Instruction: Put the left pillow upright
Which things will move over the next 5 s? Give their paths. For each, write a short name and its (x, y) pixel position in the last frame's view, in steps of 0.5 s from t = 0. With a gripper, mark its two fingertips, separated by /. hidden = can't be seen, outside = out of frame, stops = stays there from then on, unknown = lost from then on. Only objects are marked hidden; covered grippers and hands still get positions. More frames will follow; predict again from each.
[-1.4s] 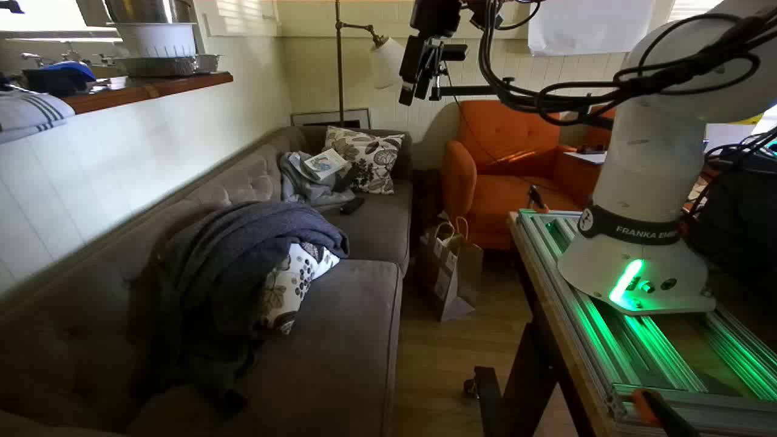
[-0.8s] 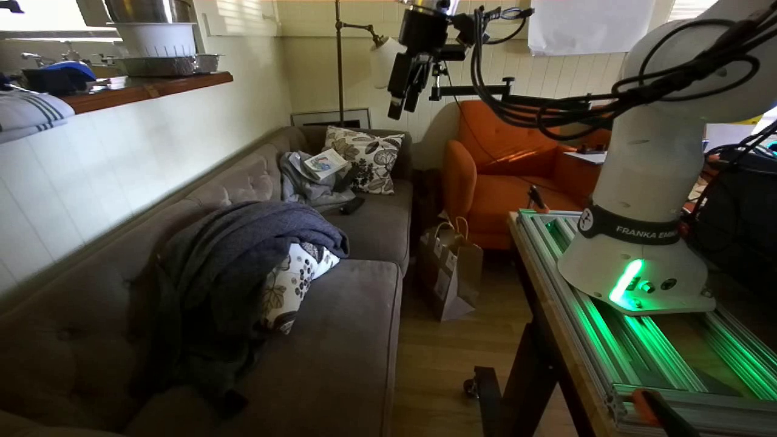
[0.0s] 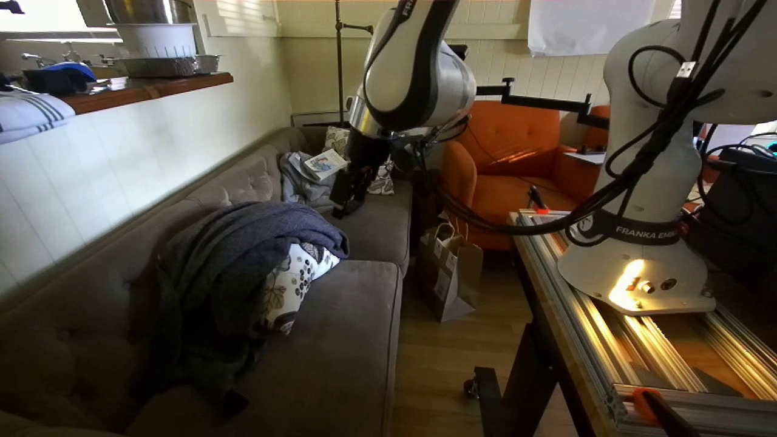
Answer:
gripper: (357, 200)/(337, 216) (308, 219)/(284, 233) (324, 241)/(307, 256) (348, 275)/(333, 292) (342, 275)/(327, 293) (326, 280)/(308, 298) (313, 279)/(292, 296) (309, 284)/(285, 299) (301, 292)/(274, 304) (295, 294)/(274, 302) (288, 297)/(281, 300)

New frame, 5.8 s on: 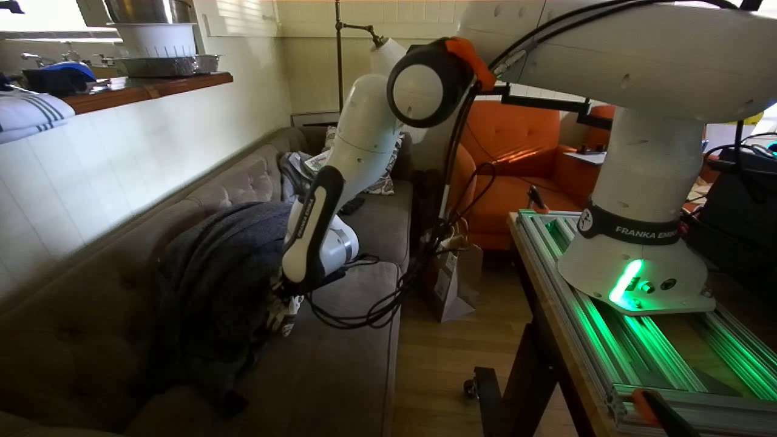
floral patterned pillow: (266, 271) (274, 267) (285, 265) (304, 266) (317, 264) (311, 252) (300, 238) (300, 266) (304, 285) stops
dark gray blanket: (229, 286) (234, 286) (240, 288) (259, 291) (277, 299) (269, 297) (250, 294) (243, 314) (237, 329) stops
gripper: (290, 302)/(288, 303) (302, 290)/(300, 292) (320, 279)/(317, 280) (347, 276)/(345, 277) (376, 268)/(374, 269) (339, 219)/(337, 219) (290, 179)/(287, 180) (223, 153)/(221, 154) (209, 162)/(200, 168) (320, 142)/(302, 158) (373, 168)/(353, 186)

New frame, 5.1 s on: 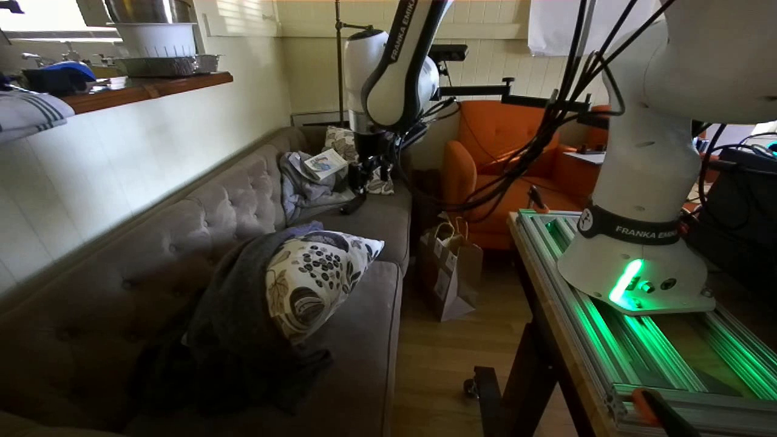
floral patterned pillow: (305, 284) (305, 284) (305, 284) (305, 284) (305, 284) (305, 284) (304, 284) (302, 282) (298, 279) (295, 276) (272, 268)
gripper: (382, 179)/(362, 196) (390, 220)/(369, 234) (387, 220)/(366, 233) (334, 235)/(314, 245) (343, 246)/(326, 257) (334, 248)/(320, 261) (330, 253)/(317, 265) (324, 260)/(318, 265) (322, 263)/(322, 263) (306, 241)/(306, 241) (244, 200)/(244, 201)

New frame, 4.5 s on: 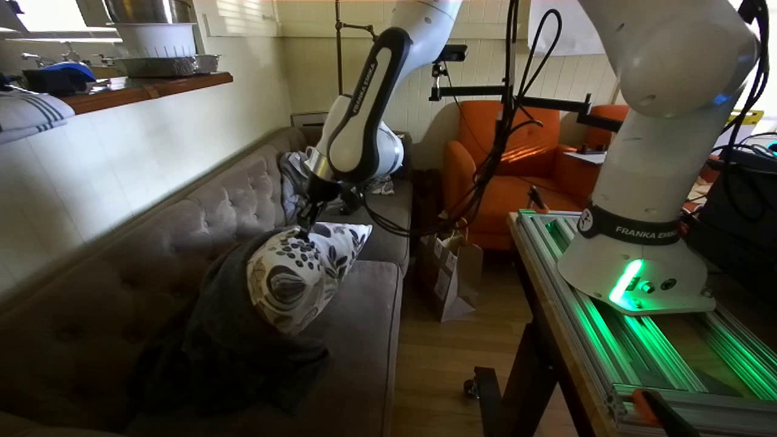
floral patterned pillow: (295, 276) (271, 268) (257, 263) (251, 260) (236, 259) (224, 257) (224, 254) (218, 255) (210, 257) stops
dark gray blanket: (229, 333) (226, 334) (225, 335) (224, 335) (221, 335) (219, 335) (218, 335) (214, 336) (204, 337) stops
gripper: (303, 237)/(302, 237) (241, 200)/(240, 201) (235, 211)/(235, 211) (230, 212)/(229, 212) (206, 210)/(206, 210) (183, 209)/(183, 210) (187, 212)/(187, 213) (184, 201)/(184, 202) (174, 200)/(174, 201) stops

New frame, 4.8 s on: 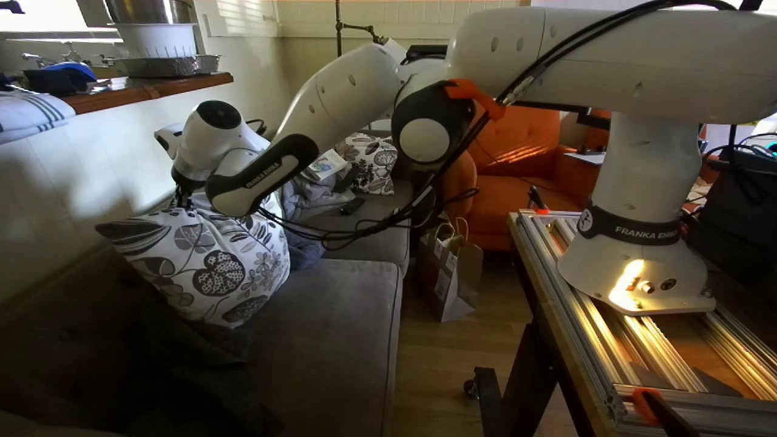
floral patterned pillow: (211, 257) (204, 245) (197, 228) (193, 225) (202, 237) (216, 237) (230, 229) (249, 229) (279, 232) (309, 240) (296, 254)
gripper: (177, 199)/(177, 199) (169, 184)/(169, 185) (167, 155)/(167, 155) (154, 144)/(153, 145) (164, 182)/(164, 183) (187, 172)/(187, 173) (208, 159)/(208, 160) (242, 158)/(242, 158) (275, 158)/(276, 159) (299, 162)/(300, 163) (275, 182)/(276, 183)

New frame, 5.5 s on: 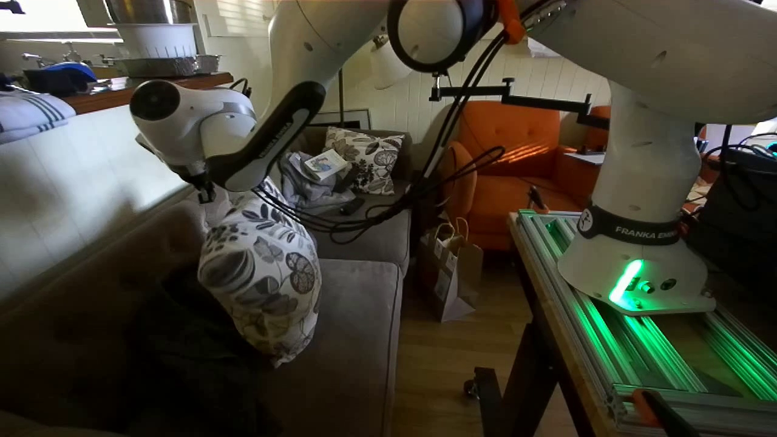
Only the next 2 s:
floral patterned pillow: (261, 272) (218, 290) stops
gripper: (210, 187)/(211, 193) (172, 127)/(171, 153) (189, 117)/(195, 151) (188, 156)/(188, 188) (240, 164)/(231, 192)

